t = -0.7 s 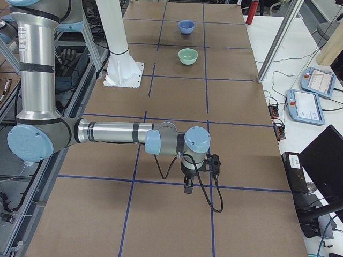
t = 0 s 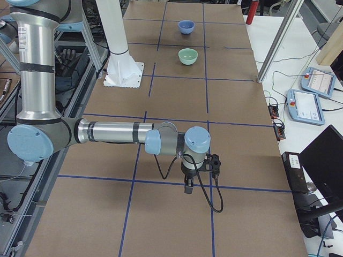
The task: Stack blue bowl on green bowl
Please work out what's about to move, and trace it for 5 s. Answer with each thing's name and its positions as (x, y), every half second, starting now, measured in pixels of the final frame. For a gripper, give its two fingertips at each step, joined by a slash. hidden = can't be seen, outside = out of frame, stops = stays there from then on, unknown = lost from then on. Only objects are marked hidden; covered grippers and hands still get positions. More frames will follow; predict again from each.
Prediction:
blue bowl: (186, 27) (186, 27) (186, 27) (186, 27) (187, 27) (189, 29) (190, 39) (191, 48) (191, 52) stops
left gripper: outside outside (189, 22)/(189, 19) (189, 22)/(188, 20) (188, 22)/(188, 21) (189, 24)/(188, 22) (188, 33)/(188, 32) (188, 42)/(187, 40) (187, 46)/(187, 44) (188, 43)/(186, 41) (188, 40)/(185, 37)

